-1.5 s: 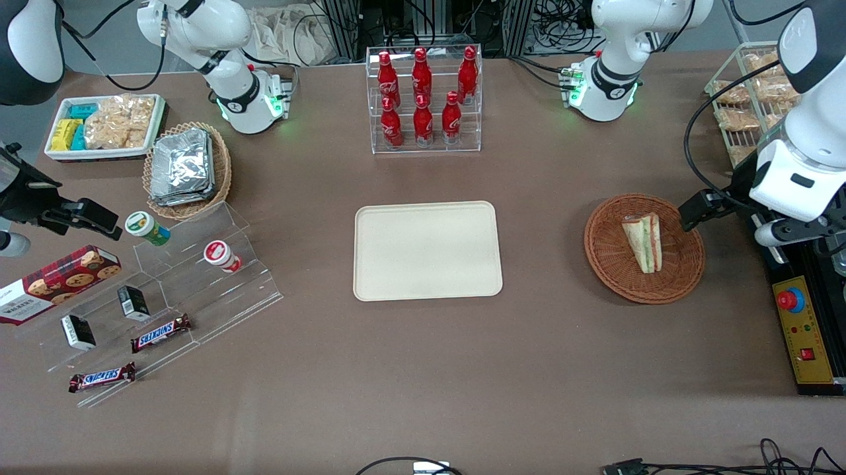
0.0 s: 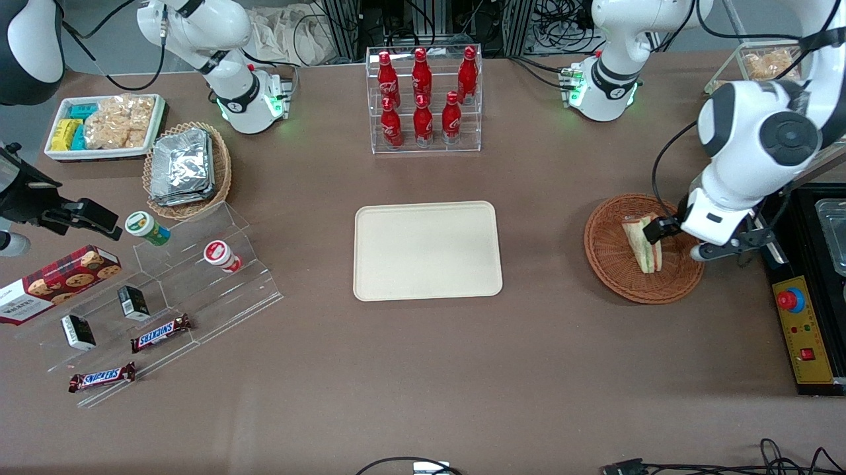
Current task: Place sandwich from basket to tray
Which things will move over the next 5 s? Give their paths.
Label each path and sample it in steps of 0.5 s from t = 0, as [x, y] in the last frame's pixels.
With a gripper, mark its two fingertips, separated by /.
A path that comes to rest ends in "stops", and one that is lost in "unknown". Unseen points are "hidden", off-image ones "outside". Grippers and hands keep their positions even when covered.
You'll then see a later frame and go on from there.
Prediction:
wrapped triangular sandwich: [644, 243] [644, 243] [644, 243] [645, 243] [649, 245] [677, 241] [713, 223] [707, 201] [551, 196] [496, 223] [488, 237]
gripper: [652, 240]/[693, 229] [641, 244]/[676, 235] [636, 244]/[670, 236] [635, 241]/[664, 233] [643, 239]/[651, 237] [666, 237]/[671, 236] [743, 211]/[752, 209] [711, 193]/[720, 191] [526, 173]/[534, 171] [491, 204]/[498, 203] [488, 230]/[494, 230]

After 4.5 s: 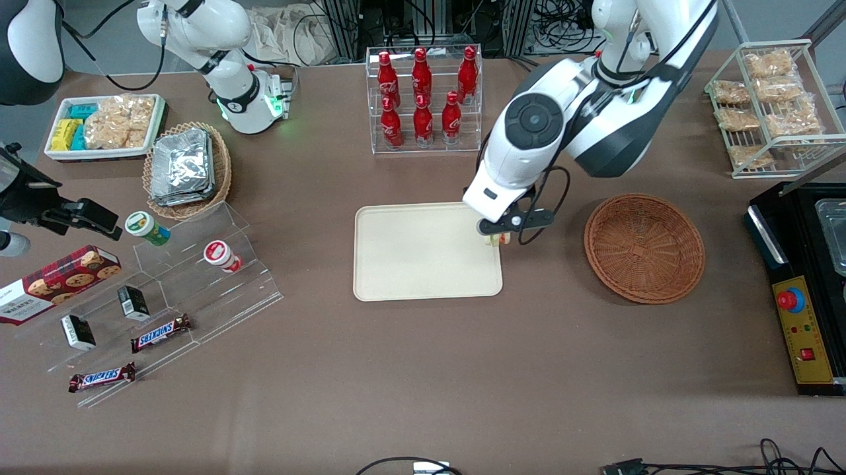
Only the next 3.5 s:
wrapped triangular sandwich: [496, 223] [488, 237] [486, 242] stops
gripper: [491, 204]/[498, 203] [488, 230]/[494, 230] [486, 238]/[491, 238] [477, 239]/[500, 238] [480, 248]/[517, 244] [539, 248]/[588, 241] [660, 268]/[714, 259] [723, 244]/[775, 233]

